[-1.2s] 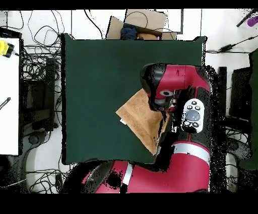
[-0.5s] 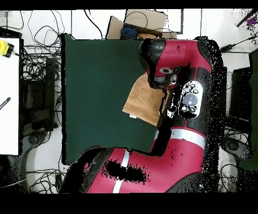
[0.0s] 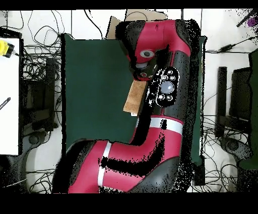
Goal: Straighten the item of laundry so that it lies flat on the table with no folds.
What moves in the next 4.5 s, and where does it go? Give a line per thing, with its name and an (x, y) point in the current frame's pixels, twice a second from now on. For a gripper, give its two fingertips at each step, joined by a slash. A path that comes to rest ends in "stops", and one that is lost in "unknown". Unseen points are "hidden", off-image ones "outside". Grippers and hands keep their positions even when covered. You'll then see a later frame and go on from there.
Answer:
tan towel: (145, 98) (142, 99) hidden (115, 110) (116, 112) (114, 113) (107, 111) stops
gripper: (155, 87)/(155, 87) (146, 91)/(147, 91) (119, 105)/(120, 105) (94, 114)/(95, 115) (103, 119)/(104, 121) (117, 117)/(120, 124) (131, 117)/(135, 124) (163, 112)/(167, 119) (188, 104)/(193, 111) (188, 103)/(192, 109)

